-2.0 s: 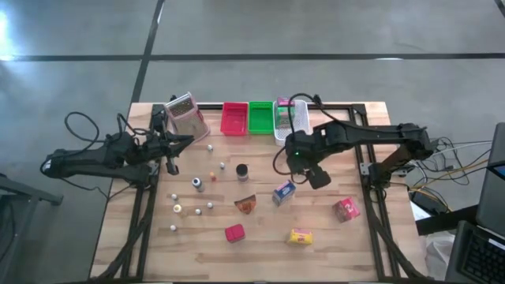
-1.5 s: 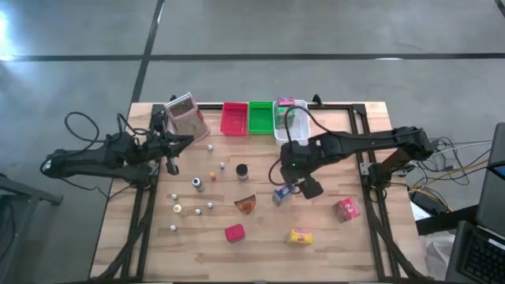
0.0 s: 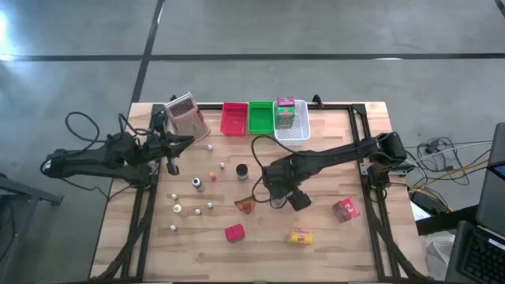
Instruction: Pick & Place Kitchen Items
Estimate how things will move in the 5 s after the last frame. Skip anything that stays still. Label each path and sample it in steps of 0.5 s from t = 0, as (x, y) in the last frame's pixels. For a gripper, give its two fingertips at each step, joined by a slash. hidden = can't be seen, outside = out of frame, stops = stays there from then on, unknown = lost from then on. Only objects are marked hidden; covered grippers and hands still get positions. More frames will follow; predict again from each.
blue carton: (284, 193) (284, 193) (284, 193) (284, 193) (284, 193) (284, 193) (284, 192) (284, 190) (285, 181) (286, 162) (288, 144)
robot's right gripper: (288, 197)/(281, 185) (286, 197)/(280, 186) (286, 202)/(278, 190) (287, 201)/(280, 191) (286, 200)/(281, 192) (286, 200)/(281, 192) (286, 198)/(281, 191) (287, 195)/(283, 189) (288, 193)/(284, 186) (290, 180)/(286, 174) (293, 152)/(290, 145)

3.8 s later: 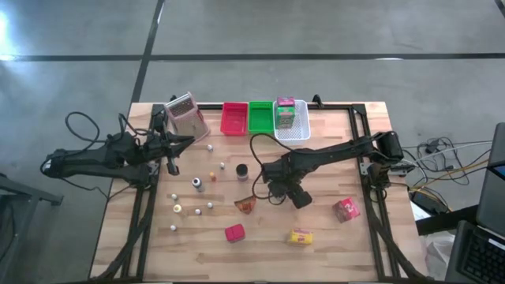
blue carton: (284, 189) (286, 170) (287, 151) (289, 133) (287, 128) (285, 123) stops
robot's right gripper: (288, 194)/(284, 188) (289, 186)/(286, 181) (291, 163)/(288, 157) (294, 140)/(292, 133) (292, 127)/(291, 120) (287, 129)/(286, 122) (286, 129)/(285, 123) (283, 130)/(282, 124) (283, 130)/(282, 122) (283, 130)/(282, 121) (283, 123)/(282, 114)

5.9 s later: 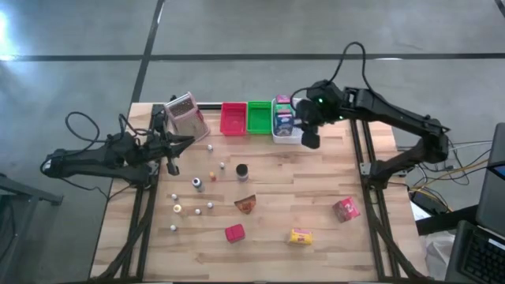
robot's right gripper: (293, 125)/(294, 119) (313, 161)/(313, 158) (332, 180)/(333, 178) (346, 203)/(351, 200) (354, 209)/(363, 203) (348, 212)/(359, 203) (342, 211)/(352, 204) (345, 206)/(355, 199) (346, 205)/(356, 197) (345, 206)/(355, 198) (342, 207)/(353, 199)

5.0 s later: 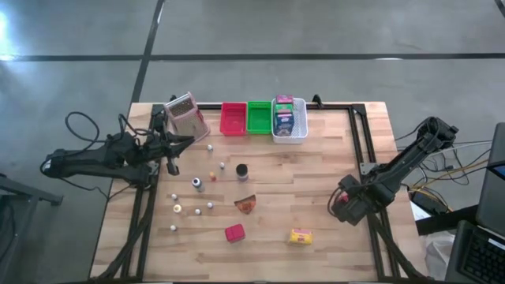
pink carton: (343, 203) (343, 203) (342, 203) (342, 203) (342, 201) (340, 199) (339, 197) (334, 186) (324, 168) (314, 142) (307, 119)
robot's right gripper: (342, 207)/(353, 199) (342, 207)/(352, 200) (342, 207)/(352, 200) (343, 207)/(350, 201) (343, 206)/(350, 201) (343, 206)/(350, 201) (340, 203)/(347, 198) (332, 189)/(339, 185) (323, 169)/(329, 165) (312, 145)/(318, 142) (306, 119)/(312, 117)

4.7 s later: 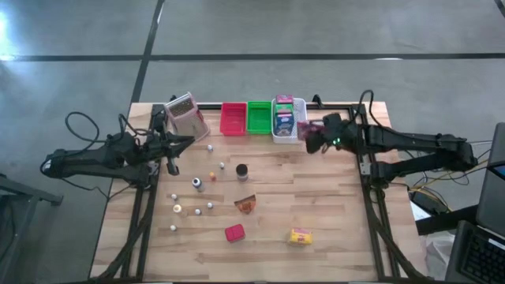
pink carton: (309, 131) (305, 117) (303, 113) (301, 111) (299, 112) (298, 114) (298, 114) (298, 114) (298, 115) stops
robot's right gripper: (308, 132)/(315, 129) (304, 117)/(311, 115) (303, 110)/(310, 108) (301, 112)/(308, 111) (296, 113)/(304, 112) (294, 113)/(301, 113) (295, 111)/(302, 111) (295, 107)/(302, 106) (293, 110)/(301, 109) (292, 110)/(300, 109) (291, 102)/(299, 101)

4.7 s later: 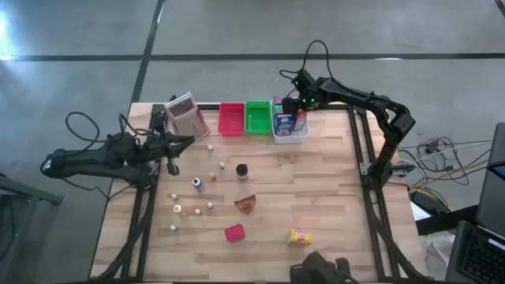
robot's right gripper: (292, 110)/(301, 109) (294, 103)/(302, 102) (294, 107)/(302, 107) (294, 107)/(302, 106) (293, 106)/(301, 106) (293, 107)/(302, 106) (293, 106)/(302, 104) (295, 101)/(303, 100) (300, 101)/(307, 98) (308, 113)/(314, 109) (302, 132)/(307, 127)

